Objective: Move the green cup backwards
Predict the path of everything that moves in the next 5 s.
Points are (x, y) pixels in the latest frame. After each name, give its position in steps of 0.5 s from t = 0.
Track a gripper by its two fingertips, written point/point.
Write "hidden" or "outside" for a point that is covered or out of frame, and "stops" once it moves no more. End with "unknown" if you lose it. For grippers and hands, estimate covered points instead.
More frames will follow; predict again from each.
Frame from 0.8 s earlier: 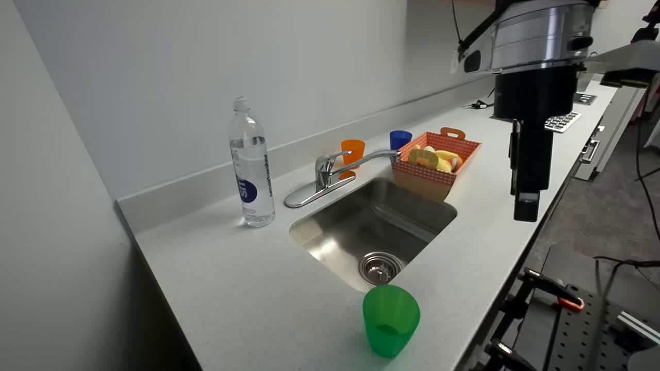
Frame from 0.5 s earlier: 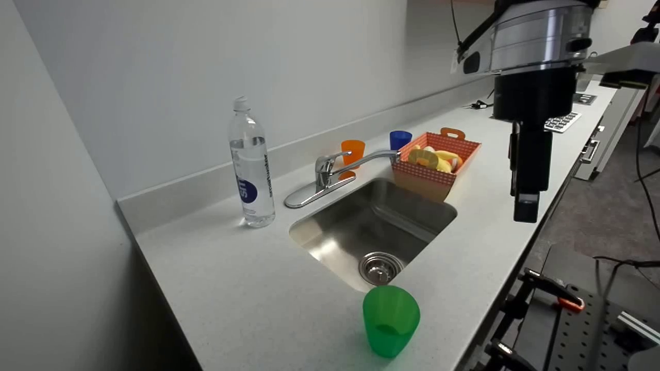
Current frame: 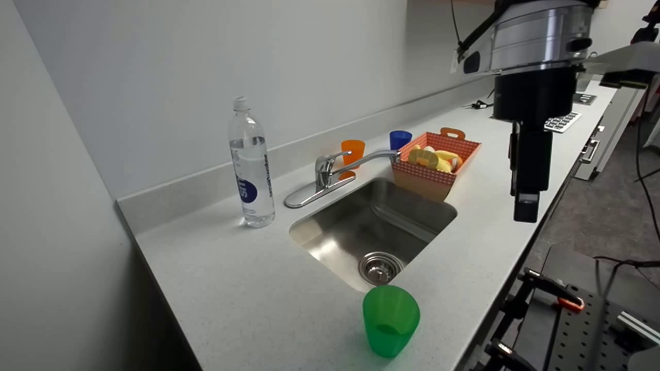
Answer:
green plastic cup: (391, 321) (391, 321) (391, 321) (391, 321) (391, 321) (391, 321) (391, 321) (391, 321) (359, 307) (329, 279) (301, 255)
gripper: (519, 194)/(524, 218) (519, 194)/(524, 218) (519, 194)/(524, 218) (490, 192)/(489, 215) (451, 228)/(447, 258) (417, 254)/(411, 293) (396, 273)/(390, 316) (387, 288)/(384, 311) (364, 286)/(363, 287) (338, 261)/(337, 263) (311, 232)/(310, 233)

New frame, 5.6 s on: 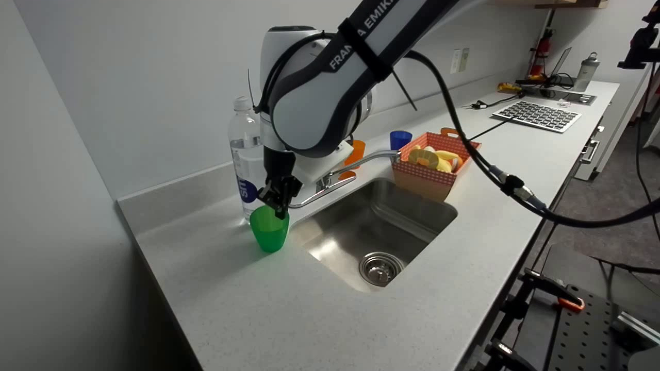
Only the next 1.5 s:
green plastic cup: (269, 229) (258, 232) (243, 245) (242, 249)
gripper: (282, 215)/(281, 215) (274, 217)/(273, 217) (261, 232)/(257, 235) (263, 234)/(241, 250)

